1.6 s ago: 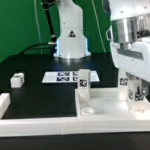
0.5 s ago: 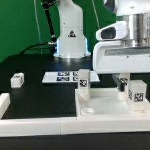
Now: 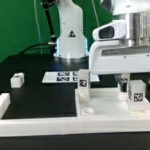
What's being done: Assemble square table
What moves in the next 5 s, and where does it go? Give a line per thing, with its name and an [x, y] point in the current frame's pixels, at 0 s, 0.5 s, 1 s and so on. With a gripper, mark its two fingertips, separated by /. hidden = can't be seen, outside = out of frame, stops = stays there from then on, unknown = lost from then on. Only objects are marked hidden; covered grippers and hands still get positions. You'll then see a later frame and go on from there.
gripper: [127, 92]/[146, 91] [129, 91]/[141, 92] [131, 90]/[137, 94] [135, 89]/[139, 93] [127, 89]/[149, 95] [127, 91]/outside [133, 92]/[145, 94] [138, 92]/[142, 96] [138, 91]/[146, 97] [129, 91]/outside [125, 93]/outside

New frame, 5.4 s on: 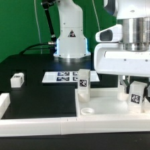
white table leg: [137, 97] [137, 97] [136, 97] [133, 97] [130, 97] stops
white square tabletop: [110, 105] [110, 105] [109, 104] [107, 104] [105, 103] stops
gripper: [132, 93]/[146, 95] [133, 93]/[141, 96] [137, 92]/[139, 97] [136, 92]/[134, 97] [134, 91]/[131, 98] [139, 72]/[136, 80] [138, 74]/[136, 82] [110, 57]/[110, 60] [104, 58]/[113, 59] [69, 67]/[87, 67] [28, 70]/[51, 70]

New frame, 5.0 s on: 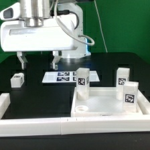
white table leg: [18, 80] [18, 80] [18, 80] [18, 80] [18, 80] [18, 80] [18, 80] [19, 80] [19, 80] [18, 71] [16, 61]
gripper: [28, 70]/[51, 70] [25, 73]/[48, 73] [0, 75]/[21, 75] [3, 79]/[24, 77] outside/[20, 75] [0, 81]/[20, 78] [9, 81]/[28, 79] [14, 81]/[22, 80] [14, 81]/[22, 80] [16, 65]/[25, 64] [11, 60]/[20, 58]

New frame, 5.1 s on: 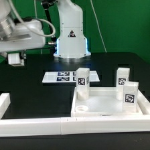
white table leg: [16, 59] [39, 48] [41, 52] [57, 64] [63, 73] [61, 76] [74, 81] [77, 87] [84, 91] [85, 94] [85, 95]
gripper: [11, 60]/[20, 59] [33, 46]/[45, 46] [31, 46]/[43, 47] [57, 62]/[70, 63] [62, 65]/[75, 66] [57, 71]/[69, 71] [68, 72]/[81, 72] [71, 84]/[83, 84] [78, 86]/[90, 86] [78, 90]/[91, 89] [71, 90]/[97, 89]

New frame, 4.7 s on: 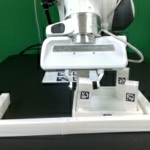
white table leg: [131, 96] [131, 96] [131, 96] [131, 96] [132, 95] [133, 95] [134, 95] [135, 95] [135, 95] [135, 96] [136, 96]
white table leg: [85, 95] [85, 95] [85, 95] [85, 95] [84, 95] [87, 95] [91, 94] [92, 94] [91, 94] stops
white square tabletop: [106, 103] [106, 103] [106, 103] [106, 103] [107, 103] [107, 103] [107, 104] [108, 104] stops
gripper: [78, 90]/[91, 89] [70, 90]/[98, 89] [72, 90]/[100, 89] [72, 93]/[101, 90] [74, 93]/[93, 91] [78, 92]/[90, 93] [91, 91]/[95, 94] [88, 90]/[99, 95] [77, 92]/[102, 94] [79, 92]/[107, 92] [85, 92]/[97, 93]

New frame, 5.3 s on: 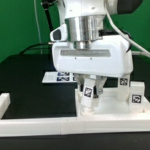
white table leg: [137, 97] [133, 97] [133, 97] [133, 97] [132, 97] [132, 97] [133, 97] [136, 97] [137, 97] stops
white table leg: [90, 94] [83, 97] [85, 97] [85, 97] [82, 97] [82, 97] [83, 97] [86, 97] [87, 98] stops
white square tabletop: [110, 105] [107, 105] [107, 105] [107, 105] [106, 105] [106, 105] [107, 105] [109, 105] stops
gripper: [86, 92]/[96, 94] [80, 95]/[83, 98] [80, 95]/[83, 100] [86, 94]/[105, 99] [63, 97]/[88, 98] [69, 97]/[95, 97] [77, 97]/[87, 98] [81, 96]/[85, 99] [82, 96]/[84, 101] [79, 96]/[98, 99] [77, 97]/[103, 97]

